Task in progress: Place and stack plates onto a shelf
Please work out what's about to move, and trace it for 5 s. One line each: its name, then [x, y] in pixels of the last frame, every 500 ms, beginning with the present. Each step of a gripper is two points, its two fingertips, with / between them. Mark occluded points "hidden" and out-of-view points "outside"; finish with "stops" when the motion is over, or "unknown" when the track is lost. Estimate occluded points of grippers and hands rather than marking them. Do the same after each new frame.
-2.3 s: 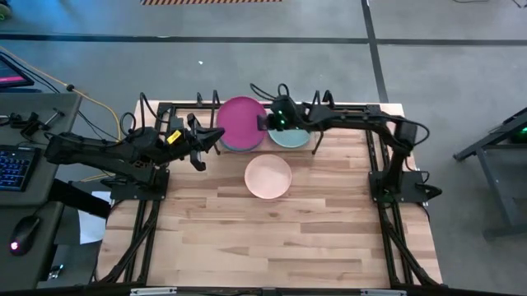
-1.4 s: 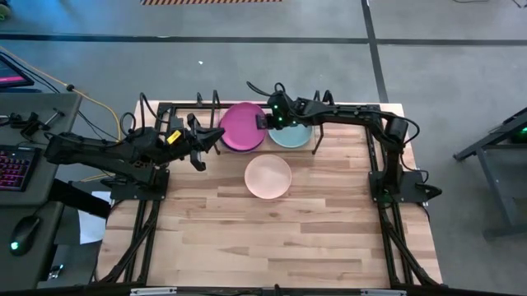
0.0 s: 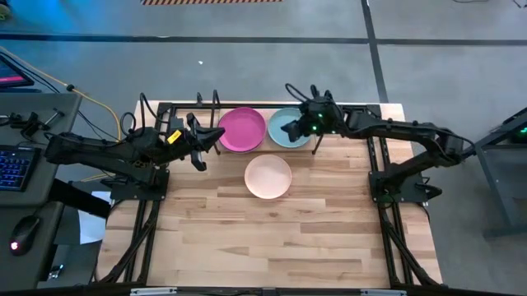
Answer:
robot's right gripper: [282, 128]/[286, 126] [267, 120]/[267, 120] [269, 120]/[269, 120] [267, 124]/[267, 124] [267, 121]/[267, 121] [263, 122]/[263, 122] [263, 123]/[263, 123] [263, 124]/[263, 124] [277, 120]/[277, 120] [297, 139]/[297, 139] [300, 137]/[300, 137]

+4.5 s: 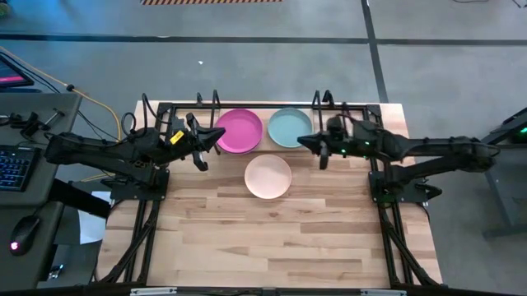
pale pink plate: [268, 176] [268, 176] [268, 176] [268, 176] [268, 176] [269, 177] [277, 192] [287, 183] [284, 156] [281, 128] [287, 126]
robot's right gripper: [297, 139]/[297, 139] [300, 137]/[300, 137] [298, 137]/[298, 137] [284, 179]/[288, 171] [289, 178]/[298, 175] [289, 182]/[295, 180] [296, 179]/[296, 179] [303, 167]/[303, 167] [306, 172]/[306, 172] [302, 137]/[302, 137] [303, 141]/[303, 141]

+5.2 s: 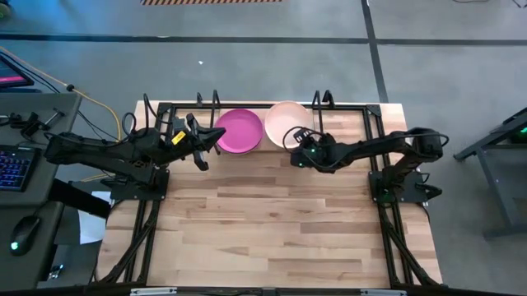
robot's left gripper: [226, 129]/[226, 129] [226, 129]/[226, 129] [226, 129]/[226, 129] [226, 129]/[226, 129] [225, 127]/[225, 127] [223, 125]/[223, 125] [223, 124]/[223, 124] [227, 134]/[227, 134] [228, 136]/[228, 136] [220, 144]/[220, 144] [213, 148]/[213, 148]

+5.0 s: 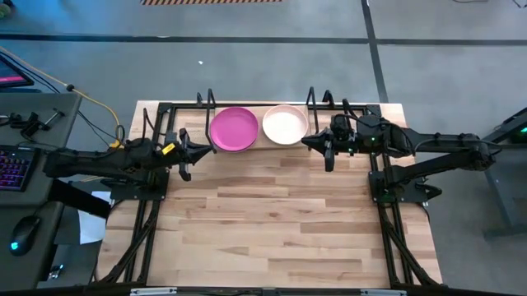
robot's left gripper: [213, 148]/[213, 148] [205, 151]/[205, 151] [202, 150]/[202, 150] [208, 159]/[208, 159] stops
robot's right gripper: [302, 141]/[302, 141] [302, 141]/[302, 141] [304, 140]/[304, 140] [304, 142]/[304, 142] [314, 151]/[314, 151] [330, 169]/[330, 169] [341, 171]/[341, 171] [333, 177]/[333, 177] stops

